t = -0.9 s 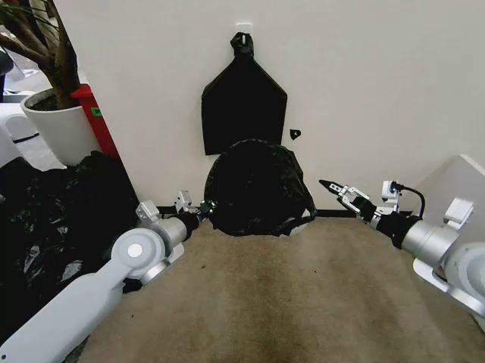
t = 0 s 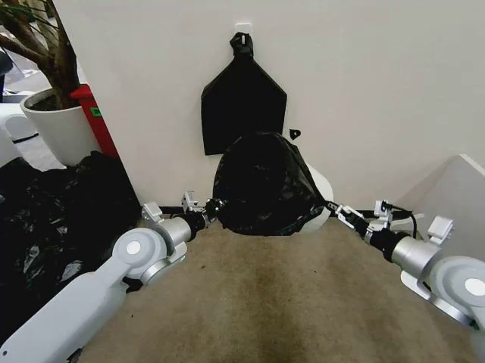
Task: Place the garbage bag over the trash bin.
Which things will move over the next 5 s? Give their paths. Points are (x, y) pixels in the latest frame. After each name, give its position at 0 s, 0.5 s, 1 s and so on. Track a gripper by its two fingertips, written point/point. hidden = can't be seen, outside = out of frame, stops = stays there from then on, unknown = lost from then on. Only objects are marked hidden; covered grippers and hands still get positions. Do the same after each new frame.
black garbage bag: (264, 187) (268, 185) (260, 191) (276, 204) (290, 214) (300, 213) (304, 210) (305, 209) (306, 208) (306, 206) (308, 203)
pale green trash bin: (274, 190) (276, 187) (264, 192) (276, 206) (288, 217) (298, 216) (303, 213) (305, 211) (305, 211) (306, 208) (307, 205)
robot's left gripper: (231, 199)/(231, 199) (233, 198)/(233, 198) (223, 201)/(223, 201) (224, 203)/(224, 203) (250, 199)/(250, 199) (259, 196)/(259, 196) (262, 193)/(262, 193) (263, 193)/(263, 193) (263, 190)/(263, 190) (264, 189)/(264, 189) (265, 185)/(265, 185)
robot's right gripper: (338, 214)/(323, 200) (339, 211)/(325, 198) (341, 197)/(332, 181) (338, 175)/(309, 177) (295, 200)/(277, 202) (291, 210)/(290, 209) (296, 220)/(296, 220) (289, 197)/(289, 197) (301, 204)/(301, 204) (286, 202)/(286, 202) (292, 202)/(292, 202)

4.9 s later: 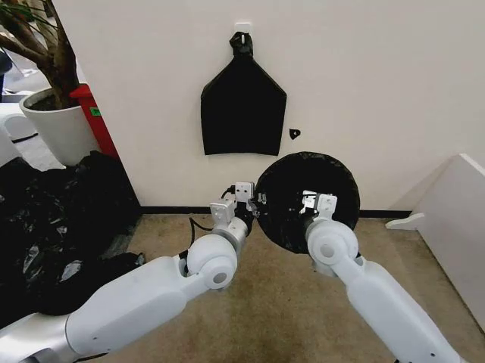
black garbage bag: (307, 203) (313, 202) (316, 203) (301, 209) (274, 237) (257, 275) (251, 282) (251, 280) stops
pale green trash bin: (306, 205) (312, 204) (315, 205) (301, 212) (273, 239) (256, 279) (251, 286) stops
robot's left gripper: (264, 186)/(264, 186) (270, 185)/(270, 185) (270, 185)/(271, 185) (260, 193)/(261, 193) (229, 221)/(229, 221) (219, 272)/(219, 272) (211, 281)/(211, 281) (205, 279)/(216, 275) (199, 277)/(225, 268) (185, 231)/(216, 229) (104, 198)/(142, 209)
robot's right gripper: (293, 206)/(293, 206) (291, 194)/(291, 194) (304, 197)/(303, 197) (287, 192)/(287, 192) (314, 171)/(314, 171) (371, 198)/(367, 198) (374, 202)/(351, 200) (380, 205)/(345, 201) (379, 208)/(344, 203) (380, 219)/(344, 215) (375, 239)/(337, 235)

